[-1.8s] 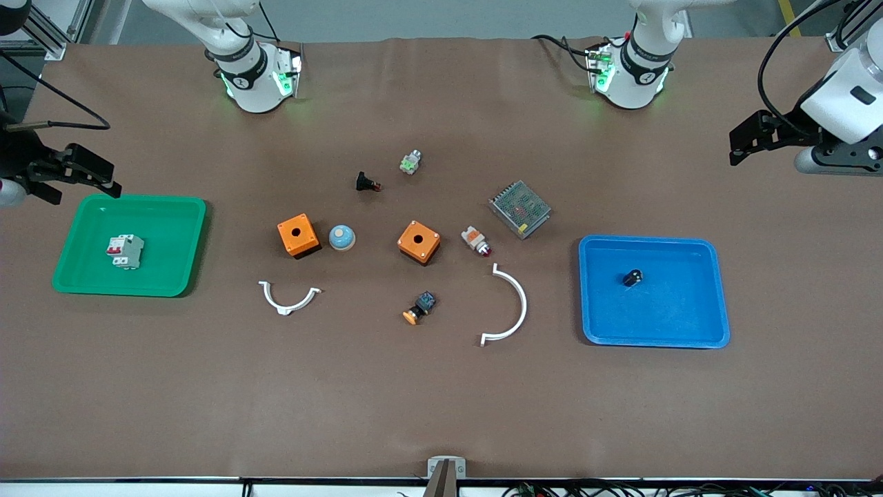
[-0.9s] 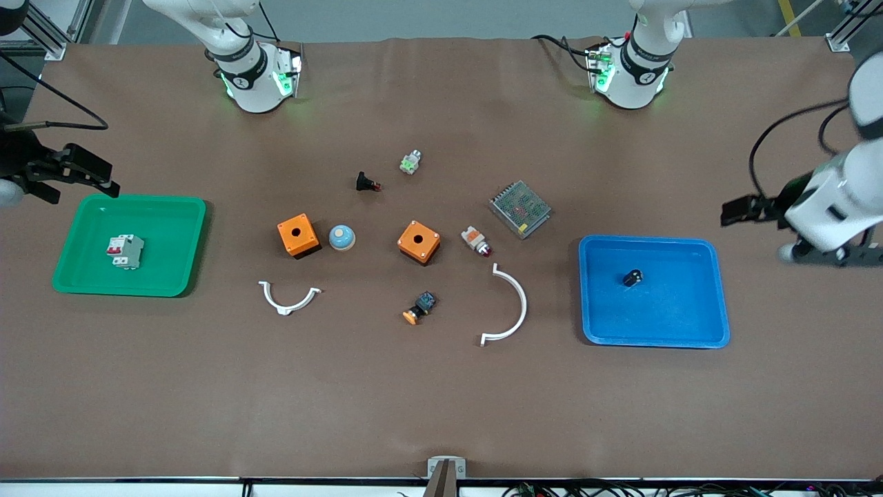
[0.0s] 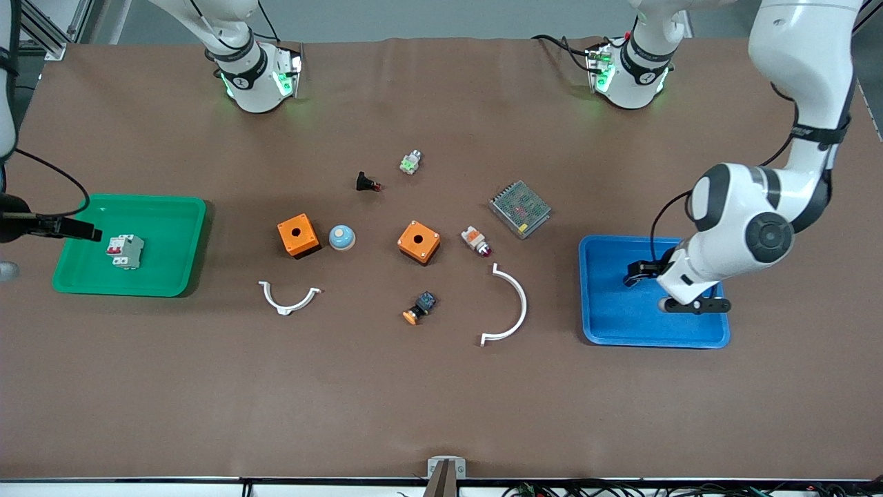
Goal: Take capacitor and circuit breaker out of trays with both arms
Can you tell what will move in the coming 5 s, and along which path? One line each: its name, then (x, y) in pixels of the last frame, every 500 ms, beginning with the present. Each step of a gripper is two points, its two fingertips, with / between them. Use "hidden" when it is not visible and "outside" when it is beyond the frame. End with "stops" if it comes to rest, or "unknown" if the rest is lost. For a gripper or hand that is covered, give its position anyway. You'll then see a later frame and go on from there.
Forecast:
small black capacitor: (632, 277) (632, 277) (632, 277) (632, 277) (606, 280) (540, 286) (488, 298) (484, 304) (490, 302) stops
white circuit breaker with red switches: (126, 251) (126, 251) (126, 251) (126, 251) (126, 251) (126, 251) (123, 251) (101, 255) (158, 265) (221, 273) (290, 272)
robot's left gripper: (634, 275)/(667, 275) (621, 273)/(649, 273) (621, 275)/(646, 275) (624, 277)/(640, 276) (615, 287)/(629, 286) (543, 292)/(557, 288) (493, 303)/(505, 298) (485, 308)/(507, 299) (531, 319)/(568, 300) (669, 279)/(716, 261) (744, 209)/(800, 197)
robot's right gripper: (53, 232)/(98, 236) (51, 258)/(94, 264) (33, 262)/(75, 264) (74, 258)/(111, 259) (94, 246)/(129, 247) (103, 244)/(136, 244) (116, 240)/(133, 241) (95, 243)/(111, 244) (119, 257)/(136, 257) (216, 256)/(233, 255) (292, 245)/(308, 248)

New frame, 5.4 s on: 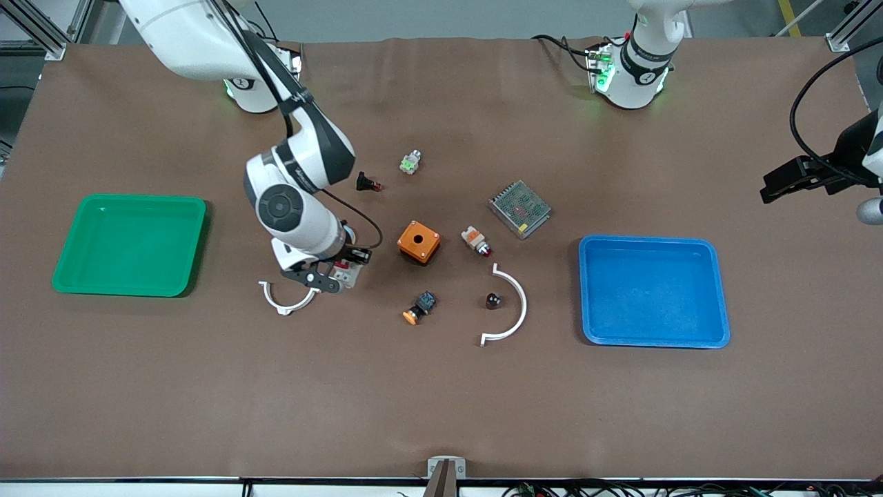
white circuit breaker with red switches: (345, 271) (349, 285) (353, 299) stops
robot's left gripper: (766, 197)/(824, 189) (745, 186)/(804, 180) (740, 184)/(799, 178) (726, 178)/(784, 176) (719, 173)/(778, 173) (719, 167)/(777, 167) (719, 167)/(777, 167) (719, 167)/(777, 167) (713, 164)/(774, 165) (719, 163)/(780, 164) (725, 166)/(784, 167)
robot's right gripper: (345, 255)/(359, 260) (351, 281)/(365, 286) (336, 283)/(365, 294) (278, 284)/(317, 294) (159, 272)/(205, 276) (72, 249)/(127, 248) (78, 234)/(134, 228) (85, 231)/(142, 223) stops

